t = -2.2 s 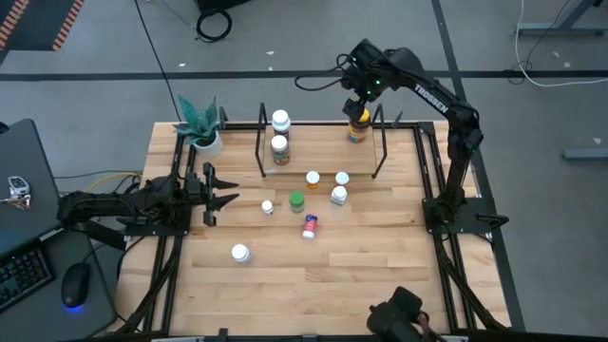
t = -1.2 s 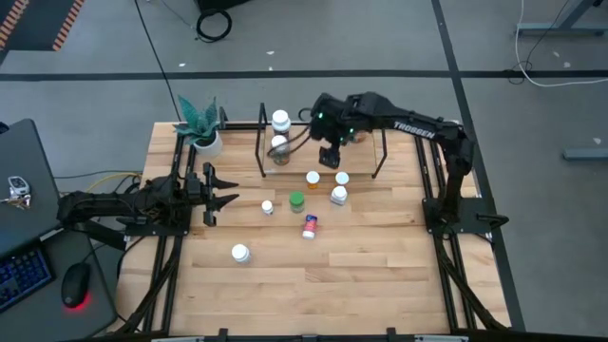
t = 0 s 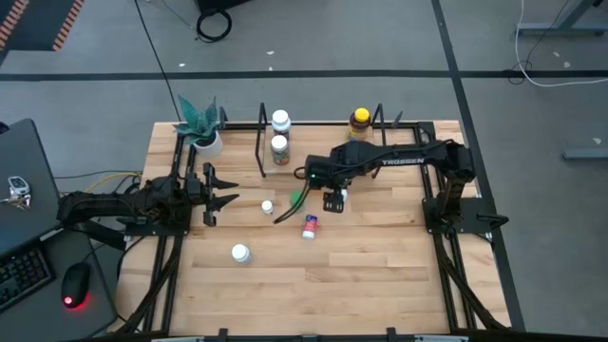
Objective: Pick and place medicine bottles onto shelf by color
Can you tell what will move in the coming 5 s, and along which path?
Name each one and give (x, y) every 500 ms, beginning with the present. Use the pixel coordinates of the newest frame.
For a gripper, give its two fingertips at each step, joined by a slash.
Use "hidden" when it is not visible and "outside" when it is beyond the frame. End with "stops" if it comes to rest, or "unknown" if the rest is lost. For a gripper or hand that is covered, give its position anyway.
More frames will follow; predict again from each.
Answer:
square white medicine bottle: (338, 196) hidden hidden hidden hidden hidden hidden hidden (340, 161) stops
robot's right gripper: (329, 198)/(332, 181) (337, 199)/(340, 183) (337, 201)/(340, 186) (337, 198)/(340, 188) (348, 194)/(349, 183) (355, 174)/(355, 162) (348, 161)/(348, 150) (339, 164)/(338, 153) (338, 166)/(338, 153) (338, 167)/(339, 150) (325, 162)/(327, 142)

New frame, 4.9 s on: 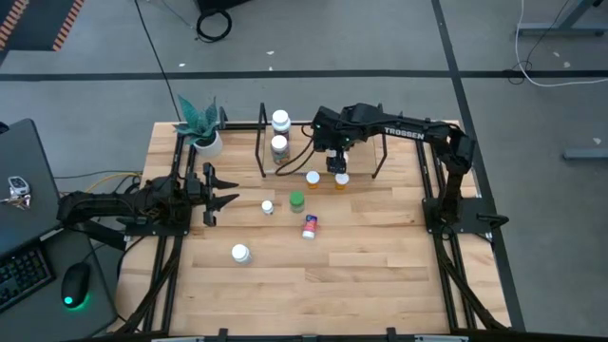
green-capped medicine bottle: (296, 201) (296, 201) (296, 201) hidden hidden hidden (296, 201) (296, 201) (297, 199) hidden (301, 161)
robot's right gripper: (329, 163)/(331, 142) (307, 172)/(307, 150) (284, 195)/(281, 171) (274, 209)/(271, 184) (278, 212)/(277, 188) (279, 209)/(278, 188) (290, 207)/(289, 188) (295, 209)/(293, 190) (294, 205)/(293, 190) (294, 202)/(293, 188) (297, 170)/(298, 157)

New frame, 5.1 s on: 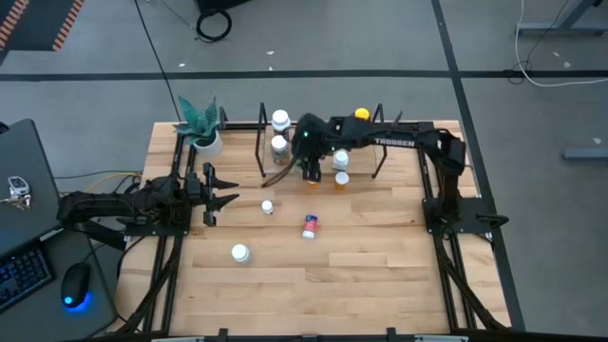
robot's left gripper: (239, 185)/(239, 194) (239, 185)/(239, 194) (239, 185)/(239, 194) (239, 185)/(239, 195) (239, 185)/(239, 195) (239, 185)/(239, 195) (239, 185)/(239, 194) (239, 185)/(239, 194) (240, 187)/(240, 196) (246, 220)/(243, 228) (232, 244)/(228, 256)
robot's right gripper: (298, 166)/(300, 152) (299, 159)/(300, 146) (300, 158)/(301, 146) (299, 157)/(301, 145) (299, 157)/(301, 143) (298, 153)/(301, 136) (304, 195)/(304, 179) (309, 221)/(307, 204) (312, 232)/(308, 214) (321, 227)/(319, 209) (326, 217)/(325, 199)

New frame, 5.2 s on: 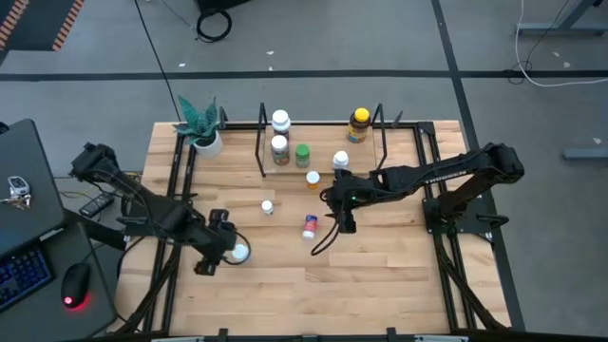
robot's left gripper: (230, 240)/(226, 258) (240, 240)/(234, 262) (245, 244)/(237, 265) (246, 248)/(240, 263) (267, 230)/(264, 244) (292, 207)/(289, 220) (296, 206)/(286, 215) (298, 208)/(285, 211) (296, 204)/(290, 215) (290, 206)/(298, 215) (290, 207)/(297, 217)
robot's right gripper: (325, 214)/(325, 197) (322, 214)/(321, 196) (321, 214)/(320, 196) (320, 214)/(320, 196) (332, 207)/(331, 189) (343, 202)/(344, 184) (347, 202)/(347, 184) (349, 197)/(349, 179) (348, 197)/(348, 179) stops

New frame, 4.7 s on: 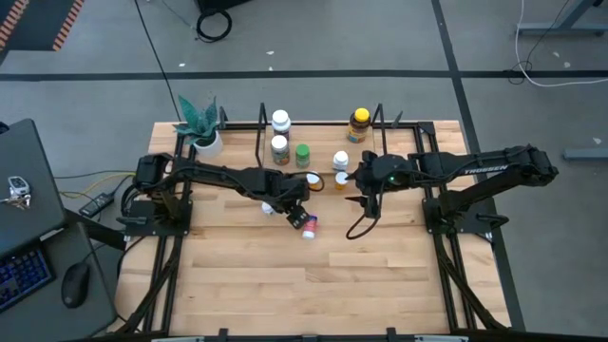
robot's left gripper: (291, 206)/(300, 215) (288, 207)/(295, 218) (283, 207)/(289, 219) (284, 203)/(291, 220) (290, 199)/(283, 219) (286, 206)/(275, 223) (289, 211)/(270, 218) (288, 210)/(272, 214) (287, 210)/(274, 215) (279, 206)/(281, 219) (279, 204)/(286, 216)

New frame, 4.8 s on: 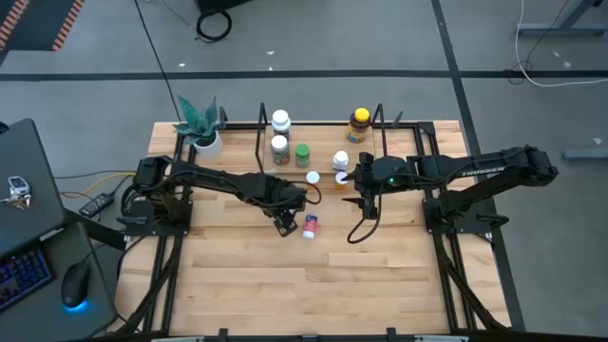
round white medicine bottle: hidden hidden hidden hidden hidden hidden (314, 156) (318, 142) hidden hidden (303, 130)
robot's left gripper: (278, 207)/(286, 219) (278, 200)/(287, 217) (287, 198)/(281, 218) (291, 199)/(279, 215) (292, 200)/(285, 211) (304, 173)/(299, 185) (310, 150)/(307, 164) (315, 125)/(314, 138) (306, 115)/(305, 128) (308, 117)/(306, 129) (303, 122)/(301, 134)
robot's right gripper: (342, 199)/(342, 180) (342, 199)/(342, 180) (341, 199)/(341, 180) (341, 199)/(341, 180) (341, 196)/(342, 178) (352, 179)/(354, 160) (360, 171)/(364, 152) (358, 175)/(361, 155) stops

